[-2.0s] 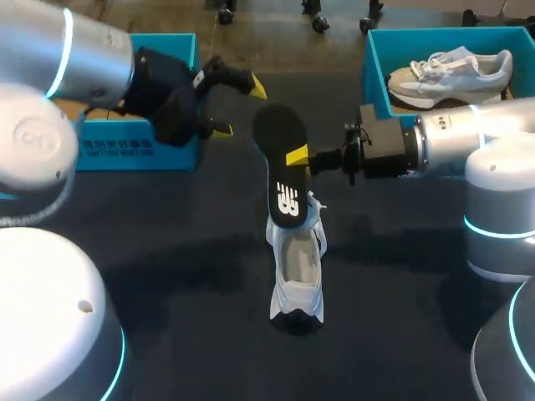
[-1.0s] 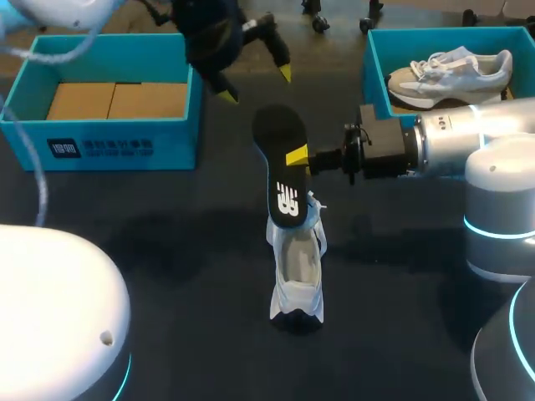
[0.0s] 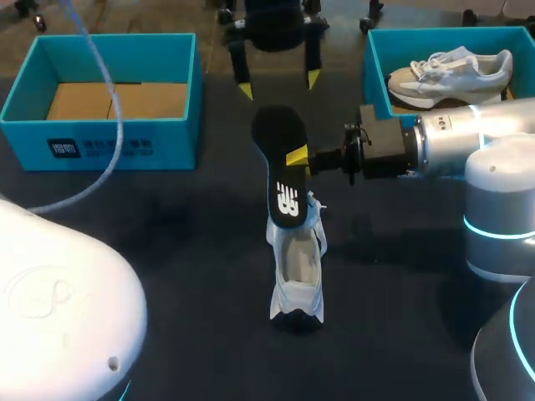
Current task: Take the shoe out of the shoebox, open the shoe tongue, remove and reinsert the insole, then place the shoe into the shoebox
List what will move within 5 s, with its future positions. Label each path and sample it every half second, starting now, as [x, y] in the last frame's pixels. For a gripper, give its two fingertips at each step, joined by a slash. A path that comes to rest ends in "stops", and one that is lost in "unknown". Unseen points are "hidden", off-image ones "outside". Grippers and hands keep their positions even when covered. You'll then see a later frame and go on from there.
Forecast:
robot's left gripper: [305, 86]/[254, 95] [295, 87]/[246, 107] [272, 98]/[229, 125] [260, 114]/[225, 146] [251, 121]/[227, 157] [249, 125]/[233, 164] [261, 131]/[257, 173] [275, 135]/[274, 163] [286, 134]/[285, 152] [285, 135]/[284, 149] [287, 137]/[286, 147]

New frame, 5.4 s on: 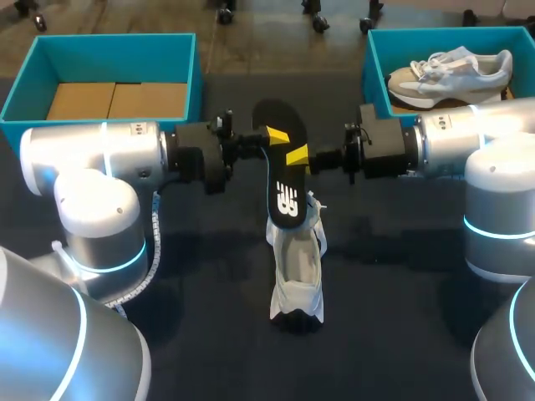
black insole with white logo: [283, 163] [275, 170] [253, 198] [243, 218] [247, 246] [254, 286] [270, 300] [271, 311] stops
robot's left gripper: [287, 140]/[287, 143] [285, 148]/[285, 151] [263, 172]/[262, 175] [256, 195]/[255, 198] [261, 234]/[260, 237] [270, 265]/[268, 268] [279, 274]/[277, 277] [280, 293]/[278, 296] [281, 296]/[280, 299] [282, 292]/[281, 295] [277, 290]/[276, 293]
robot's right gripper: [287, 162]/[287, 163] [290, 156]/[293, 165] [329, 150]/[327, 161] [349, 167]/[345, 152] [359, 193]/[354, 157] [374, 200]/[359, 157] [370, 214]/[353, 167] [356, 228]/[345, 183] [356, 249]/[347, 204] [355, 260]/[349, 217] [347, 281]/[342, 239]

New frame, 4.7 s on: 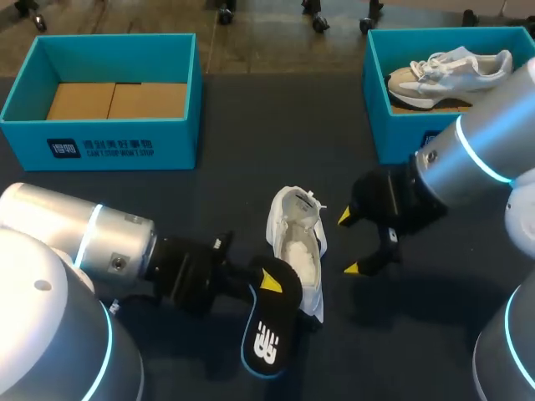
black insole with white logo: [271, 315] [272, 312] [273, 309] [276, 305] [282, 302] [287, 293] [286, 283] [283, 278] [280, 277] [285, 274] [290, 273]
robot's left gripper: [280, 292]/[279, 295] [277, 289]/[276, 292] [280, 286]/[279, 289] [284, 279]/[283, 282] [293, 284]/[292, 288] [304, 278]/[303, 281] [304, 273]/[303, 276] [300, 272]/[299, 275] [294, 271]/[293, 274] stops
robot's right gripper: [350, 269]/[344, 226] [342, 284]/[337, 243] [332, 288]/[326, 248] [332, 290]/[326, 249] stops

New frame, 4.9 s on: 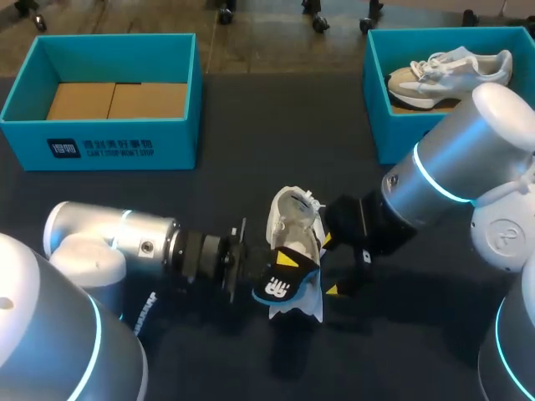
black insole with white logo: [288, 274] [296, 271] [300, 266] [299, 267] [299, 272] [299, 275] [296, 264] stops
robot's left gripper: [297, 269]/[297, 272] [301, 264]/[301, 267] [305, 261]/[305, 264] [306, 262]/[305, 268] [309, 263]/[308, 275] [307, 272]/[306, 275] [300, 264]/[300, 267] [304, 259]/[304, 272] [304, 260]/[303, 276] [299, 269]/[299, 272] [298, 266]/[298, 269]

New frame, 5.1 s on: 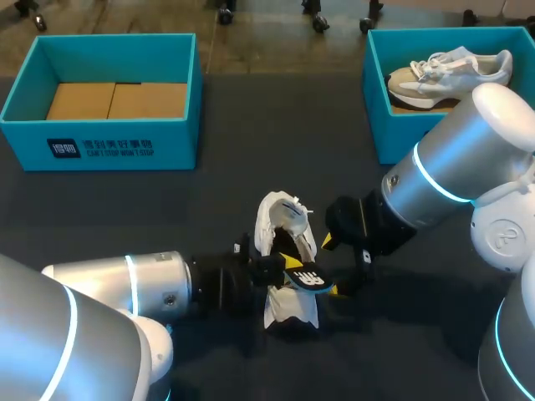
black insole with white logo: [298, 263] [294, 256] [295, 265] [295, 258] [293, 254] [292, 258] [293, 249] [291, 253] [292, 253] [293, 252] [289, 256]

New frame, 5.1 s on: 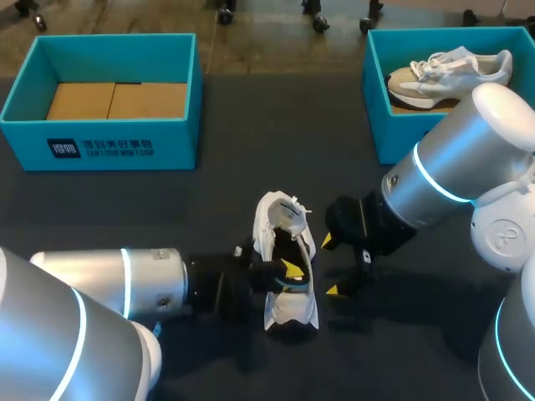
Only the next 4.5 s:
black insole with white logo: [288, 257] [287, 254] [287, 254] [287, 255] [287, 254] [285, 252] [279, 251] [278, 252] [279, 257] [279, 260]
robot's left gripper: [301, 274]/[301, 277] [296, 268]/[296, 271] [308, 257]/[305, 274] [303, 264]/[301, 275] [299, 265]/[299, 268] [303, 256]/[302, 270] [298, 246]/[294, 277] [302, 245]/[298, 271] [288, 250]/[278, 280] [278, 271]/[264, 292]
robot's right gripper: [332, 293]/[327, 252] [332, 293]/[327, 252] [332, 293]/[327, 252] [332, 293]/[327, 252] [332, 293]/[327, 252] [332, 293]/[327, 252] [332, 293]/[327, 252] [332, 293]/[327, 252] [332, 293]/[327, 252] [339, 284]/[334, 242]

